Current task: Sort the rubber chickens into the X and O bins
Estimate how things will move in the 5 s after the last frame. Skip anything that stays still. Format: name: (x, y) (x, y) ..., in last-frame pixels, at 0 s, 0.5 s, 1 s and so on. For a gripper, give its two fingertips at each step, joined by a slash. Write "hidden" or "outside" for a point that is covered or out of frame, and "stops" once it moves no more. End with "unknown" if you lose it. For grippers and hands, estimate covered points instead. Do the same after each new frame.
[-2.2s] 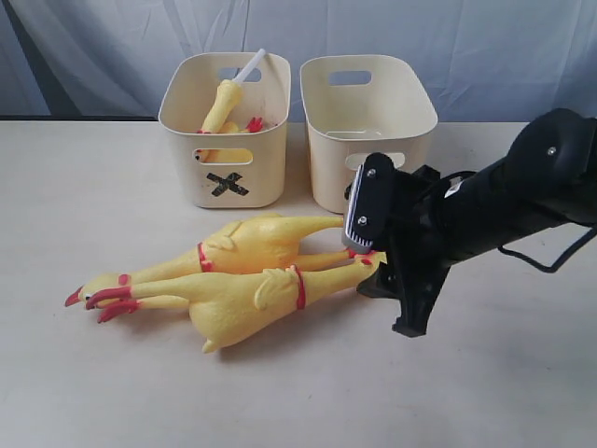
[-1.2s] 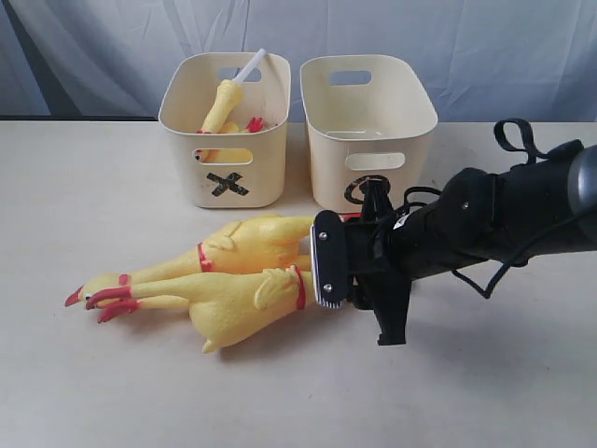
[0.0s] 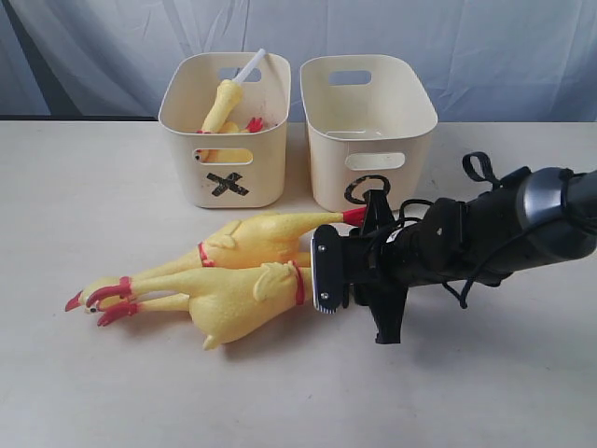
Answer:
yellow rubber chicken: (243, 296) (243, 294) (229, 331) (229, 320) (237, 340) (247, 354) (244, 360) (246, 352) (252, 352) (225, 356) (193, 309)
yellow rubber chicken: (238, 252) (238, 252) (231, 278) (241, 291) (240, 303) stops
robot's right gripper: (357, 289)/(354, 255) (357, 284)/(355, 262) (346, 310)/(343, 287) (336, 305)/(340, 285) (352, 350)/(356, 333) (358, 377)/(364, 346) (358, 380)/(365, 346) (359, 381)/(365, 351) (363, 395)/(366, 374) (337, 400)/(343, 380) (299, 376)/(308, 358)

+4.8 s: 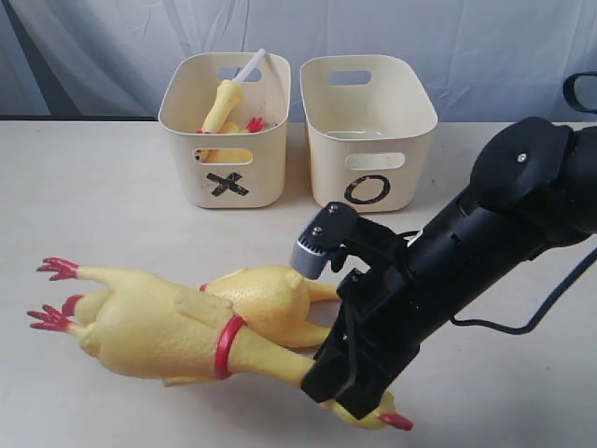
yellow rubber chicken: (193, 339) (193, 264) (254, 151) (328, 85) (371, 67) (380, 86) (380, 100) (382, 108) (385, 113) (391, 121) (394, 129)
robot's right gripper: (310, 389)/(317, 370) (296, 318)/(307, 304) (326, 220)/(340, 214) (358, 153)/(375, 150) (412, 121)/(430, 117) (423, 138)/(440, 134) (423, 149)/(440, 145) (426, 148)/(442, 144) (426, 147)/(445, 142) (435, 138)/(459, 132) (422, 119)/(460, 111)

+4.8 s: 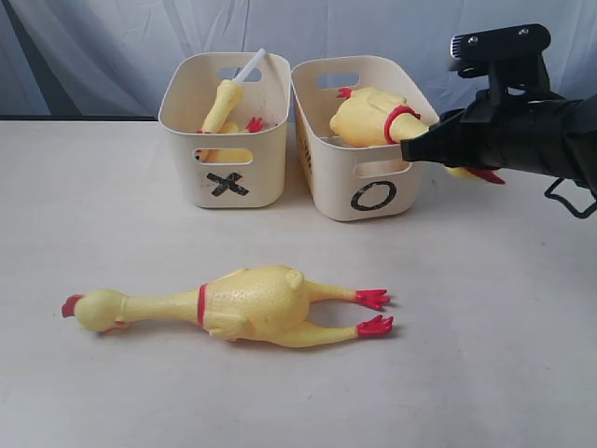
yellow rubber chicken: (238, 306) (238, 306) (238, 306) (238, 306) (238, 306) (238, 306) (238, 306) (237, 302) (231, 284) (237, 301) (243, 267)
robot's left gripper: outside outside outside outside outside (135, 236)/(141, 246) (141, 278)/(150, 330) (141, 277)/(148, 327) (145, 298)/(147, 316) (152, 314)/(152, 330) (156, 299)/(160, 313)
robot's right gripper: (434, 136)/(461, 129) (392, 103)/(429, 98) (370, 81)/(407, 78) (324, 171)/(349, 150) (371, 307)/(371, 307) (409, 350)/(409, 350) (425, 318)/(425, 318) (425, 318)/(425, 318) (425, 318)/(425, 318) (425, 318)/(425, 318) (433, 326)/(433, 326)

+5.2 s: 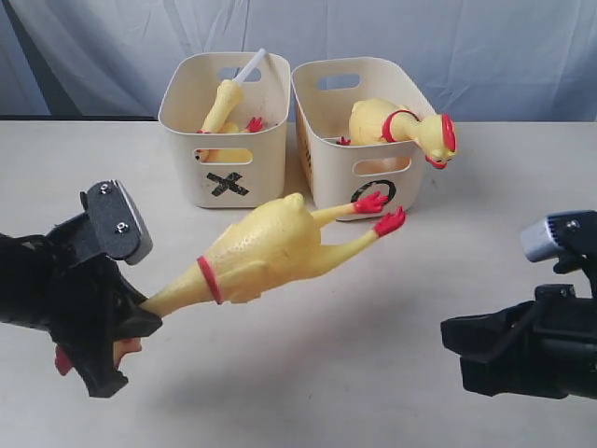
yellow rubber chicken: (238, 265) (235, 173) (279, 82) (306, 66) (339, 82) (339, 85) (344, 102) (346, 110) (344, 115) (345, 126) (351, 130)
robot's left gripper: (152, 313)/(157, 326) (179, 252)/(188, 260) (277, 154)/(286, 152) (321, 116)/(327, 106) (359, 119)/(366, 109) (361, 120)/(367, 112) (367, 131)/(373, 122) (365, 139)/(371, 131) (359, 145)/(375, 123) (357, 147)/(386, 106) (354, 150)/(384, 100)
robot's right gripper: (443, 331)/(443, 331) (459, 323)/(459, 323) stops

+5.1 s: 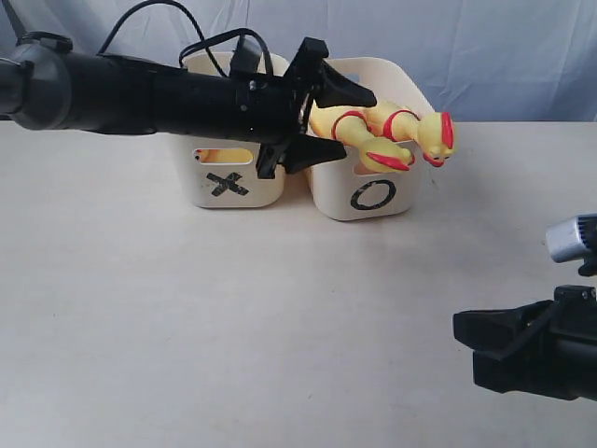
robot's left gripper: (350, 151)/(379, 102) (343, 149)/(358, 116) (296, 150)/(296, 150) (157, 190)/(158, 190) (66, 176)/(66, 176) (42, 166)/(42, 166) outside outside outside outside outside
robot's right gripper: (455, 323)/(455, 323) (455, 323)/(455, 323) (462, 312)/(462, 312) (494, 262)/(494, 262) (480, 268)/(480, 268) (517, 245)/(517, 245) outside outside outside outside outside

